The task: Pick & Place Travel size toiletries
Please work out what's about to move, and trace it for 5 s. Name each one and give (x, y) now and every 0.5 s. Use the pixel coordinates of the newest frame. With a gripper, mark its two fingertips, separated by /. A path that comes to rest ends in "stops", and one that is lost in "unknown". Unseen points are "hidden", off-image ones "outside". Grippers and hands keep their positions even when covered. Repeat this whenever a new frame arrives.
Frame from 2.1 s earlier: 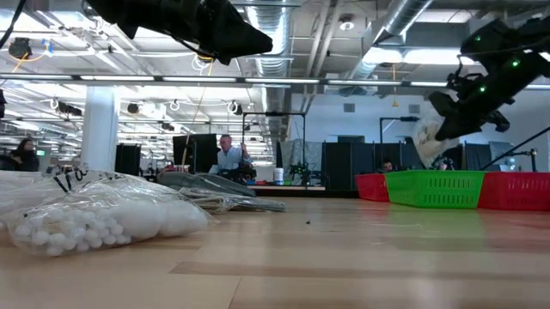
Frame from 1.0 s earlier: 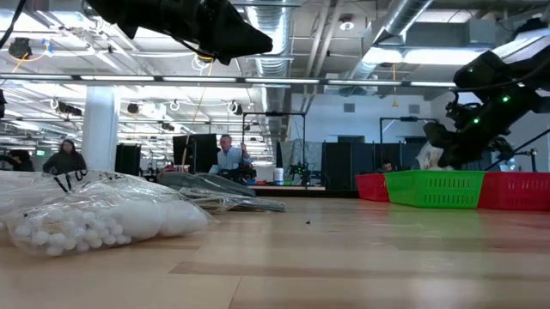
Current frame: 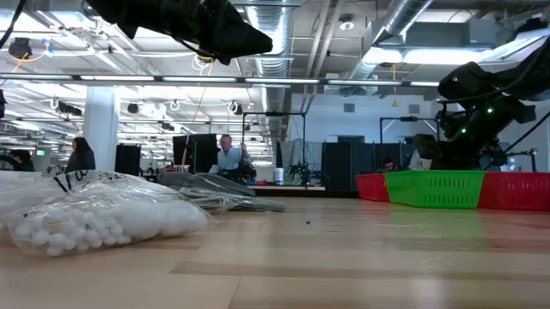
robot's left gripper: (272, 47)/(271, 43) (272, 47)/(271, 43) (270, 53)/(269, 48) (263, 65)/(262, 60) (236, 91)/(232, 86) (211, 101)/(207, 94) (175, 121)/(171, 113) (125, 155)/(121, 151) (101, 175)/(95, 174) (72, 198)/(64, 197) (83, 203)/(79, 201)
robot's right gripper: (429, 175)/(439, 176) (421, 174)/(437, 176) (407, 152)/(421, 156) (383, 115)/(391, 122) (376, 89)/(379, 100) (368, 27)/(364, 45) (345, 20)/(339, 40) (325, 58)/(322, 73) (325, 68)/(323, 82) stops

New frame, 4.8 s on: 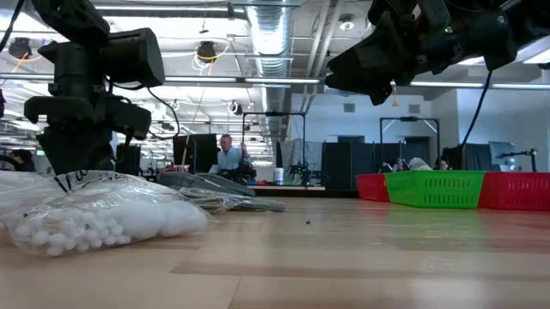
small clear packet of cotton swabs: hidden hidden hidden hidden (215, 104) (235, 107) (256, 111) (301, 115) (352, 119) (402, 123) (430, 142)
robot's left gripper: (83, 203)/(76, 200) (81, 200)/(81, 200) (114, 153)/(114, 153) (169, 114)/(169, 113) (212, 97)/(212, 97) (246, 96)/(246, 96) (248, 96)/(248, 96) (245, 91)/(250, 89) (227, 86)/(232, 81) (233, 73)/(238, 65) (233, 70)/(238, 62)
robot's right gripper: (326, 71)/(323, 84) (326, 75)/(324, 87) (323, 78)/(322, 90) (307, 71)/(309, 86) (268, 70)/(272, 85) (263, 71)/(268, 87) (268, 90)/(269, 90) (272, 93)/(272, 93) (324, 86)/(324, 86) (401, 104)/(401, 104) (423, 121)/(423, 121)

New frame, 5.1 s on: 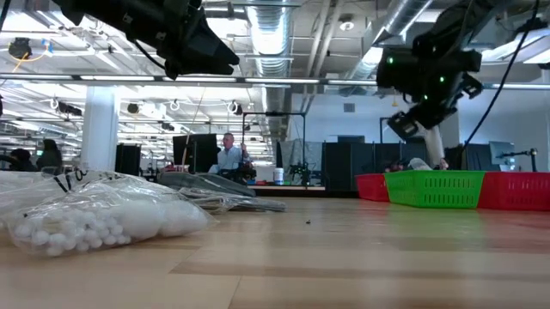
small clear packet of cotton swabs: (434, 146) (427, 166) (428, 173) stops
dark grey toiletry bottle: (192, 184) (192, 184) (192, 184) (192, 184) (192, 184) (192, 184) (192, 184) (194, 184) (195, 184) (206, 159) (220, 126)
robot's left gripper: (233, 70)/(238, 62) (233, 70)/(238, 62) (233, 70)/(238, 61) (234, 70)/(238, 61) (233, 73)/(235, 63) (201, 136)/(201, 134) (199, 160)/(196, 159) (191, 189)/(187, 192) (190, 190)/(187, 193) (193, 175)/(190, 176) (215, 118)/(214, 113)
robot's right gripper: (427, 127)/(427, 127) (418, 150)/(418, 150) (424, 161)/(424, 161) (409, 161)/(419, 156) (361, 136)/(372, 133) (347, 119)/(354, 120) (345, 116)/(352, 117) (345, 118)/(351, 119) (345, 118)/(351, 119) (345, 118)/(351, 119) (329, 93)/(333, 98)

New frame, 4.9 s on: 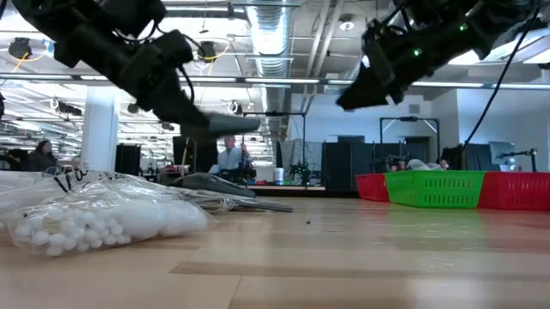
dark grey toiletry bottle: (220, 126) hidden hidden hidden (306, 4) (310, 4) (317, 4) (324, 4) (327, 4) (328, 5) (331, 9)
robot's left gripper: (210, 127)/(209, 122) (237, 70)/(237, 61) (242, 20)/(241, 6) (255, 11)/outside (301, 2)/outside outside outside outside outside outside outside
robot's right gripper: (335, 104)/(340, 107) (317, 50)/(318, 59) outside/(316, 8) outside outside outside outside outside outside outside outside

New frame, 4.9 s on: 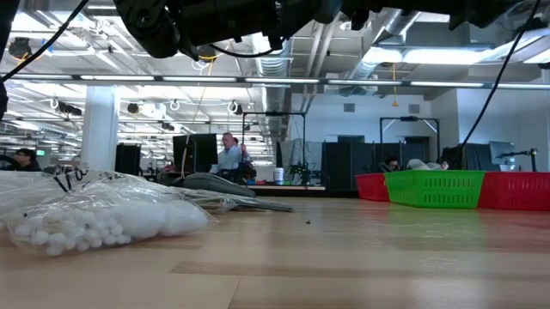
dark grey toiletry bottle: (328, 6) (342, 20) (356, 33) (406, 70) (461, 109) (480, 130) (492, 150) (499, 172) hidden hidden hidden
robot's left gripper: outside (323, 6)/outside (266, 13)/outside (260, 22)/(259, 5) (260, 22)/(259, 5) (260, 22)/(259, 5) (260, 22)/(259, 5) (260, 22)/(259, 5) (260, 22)/(259, 5) (254, 44)/(253, 29) (245, 110)/(247, 104)
robot's right gripper: outside outside (335, 5)/(335, 19) (385, 71)/(393, 78) (439, 112)/(453, 114) (464, 144)/(480, 143) (466, 158)/(484, 157) (468, 175)/(485, 171) (464, 176)/(486, 171) (436, 160)/(450, 157) (396, 130)/(406, 131)

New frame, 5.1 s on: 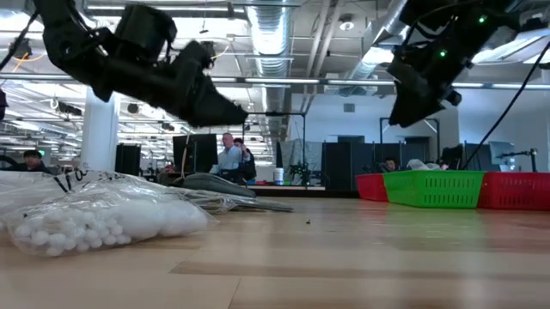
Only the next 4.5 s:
dark grey toiletry bottle: (216, 186) (216, 186) (216, 186) (216, 186) (217, 186) (218, 186) (219, 186) (226, 181) (235, 112) (243, 45)
robot's left gripper: (245, 123)/(247, 118) (236, 161)/(239, 158) (229, 172)/(229, 170) (220, 185)/(218, 185) (215, 201)/(211, 202) (215, 201)/(212, 201) (216, 201)/(212, 200) (220, 195)/(216, 194) (243, 156)/(239, 150) (242, 58)/(236, 46)
robot's right gripper: (390, 125)/(400, 127) (387, 121)/(396, 123) (386, 120)/(395, 123) (386, 121)/(395, 123) (384, 119)/(392, 121) (384, 119)/(392, 121) (384, 119)/(393, 122) (384, 119)/(393, 122) (382, 118)/(391, 120) (350, 81)/(356, 88)

